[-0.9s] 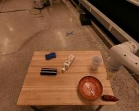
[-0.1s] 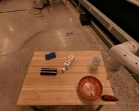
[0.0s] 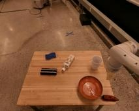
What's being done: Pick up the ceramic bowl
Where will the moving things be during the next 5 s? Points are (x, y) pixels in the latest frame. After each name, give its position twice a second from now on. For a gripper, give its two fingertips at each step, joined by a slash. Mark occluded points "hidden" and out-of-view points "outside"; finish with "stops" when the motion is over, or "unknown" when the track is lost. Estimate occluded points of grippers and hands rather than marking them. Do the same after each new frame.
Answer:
robot's right gripper: (107, 78)/(103, 65) (107, 78)/(103, 65) (107, 78)/(103, 65) (107, 78)/(103, 66) (103, 81)/(101, 69) (98, 86)/(94, 73) (101, 88)/(93, 76) (106, 88)/(95, 78) (106, 90)/(95, 81) (105, 92)/(94, 84) (103, 91)/(94, 85)

